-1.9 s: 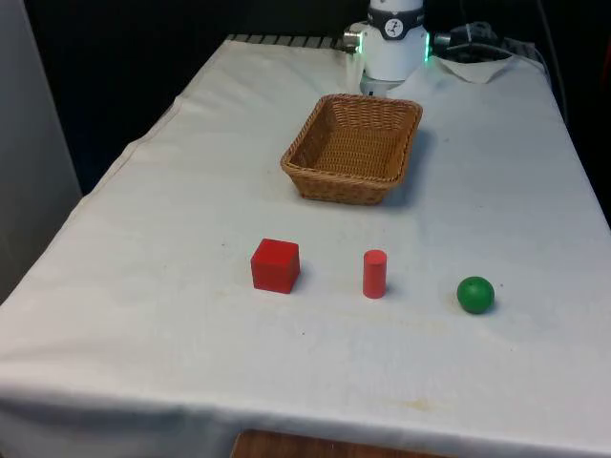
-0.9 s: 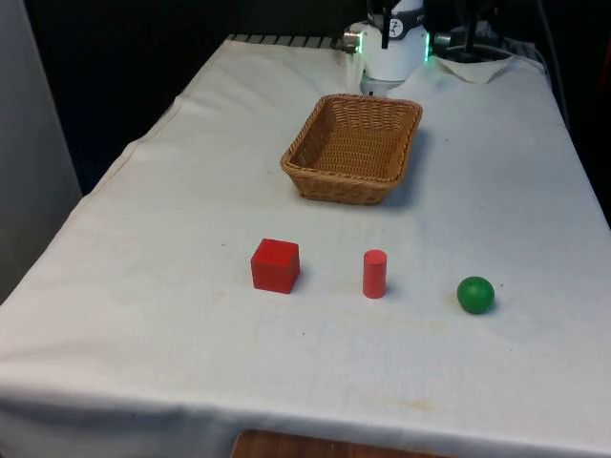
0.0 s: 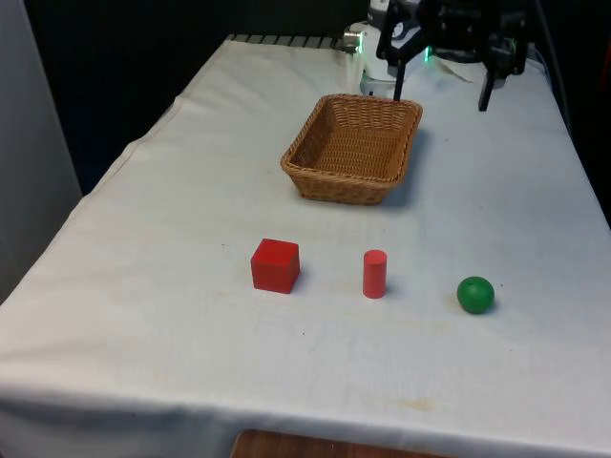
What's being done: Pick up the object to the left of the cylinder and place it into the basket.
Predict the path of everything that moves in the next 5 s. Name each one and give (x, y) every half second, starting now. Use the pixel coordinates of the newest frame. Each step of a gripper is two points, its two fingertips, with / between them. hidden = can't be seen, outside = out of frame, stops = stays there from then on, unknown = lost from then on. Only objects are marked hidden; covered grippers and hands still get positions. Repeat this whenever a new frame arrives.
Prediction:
black two-finger gripper: (396, 100)/(482, 110) (398, 118)/(484, 129) (413, 144)/(502, 153) (425, 180)/(513, 188) (430, 221)/(515, 228) (437, 250)/(521, 256) (443, 272)/(525, 279) (444, 291)/(524, 297) (436, 296)/(509, 302) (447, 301)/(493, 305) (447, 293)/(492, 297)

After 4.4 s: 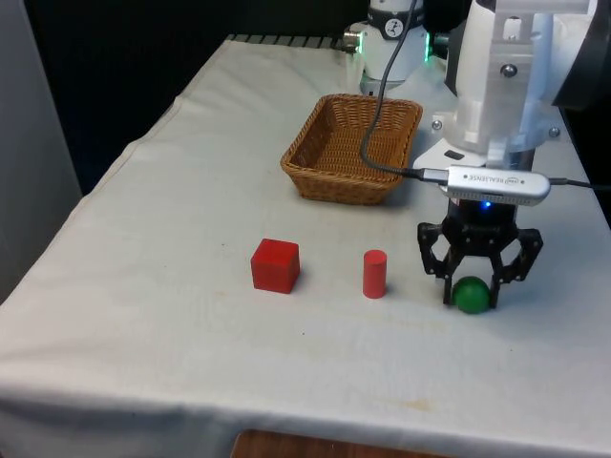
green ball: (471, 295) (470, 287) (470, 279) (471, 266) (479, 238) (486, 213) (494, 176) (497, 139) (492, 113) (478, 99) (465, 88)
black two-finger gripper: (447, 302)/(493, 306) (447, 295)/(492, 299) (447, 287)/(491, 291) (448, 276)/(493, 279) (455, 248)/(502, 251) (462, 224)/(510, 226) (469, 189)/(518, 188) (472, 153)/(521, 152) (467, 126)/(515, 124) (455, 113)/(500, 110) (444, 102)/(487, 98)

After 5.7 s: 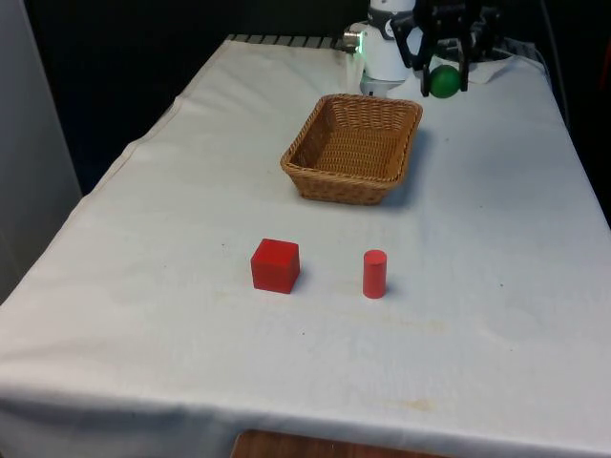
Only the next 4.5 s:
green ball: (444, 81) (423, 80) (408, 82) (394, 84) (381, 94) (364, 118) (352, 140) (345, 150) (336, 150) (328, 150)
black two-finger gripper: (425, 94)/(464, 90) (406, 94)/(441, 88) (391, 95)/(425, 88) (378, 96)/(411, 90) (365, 105)/(397, 101) (348, 128)/(380, 126) (336, 149)/(367, 149) (330, 156)/(369, 157) (324, 147)/(378, 146) (326, 134)/(384, 130)

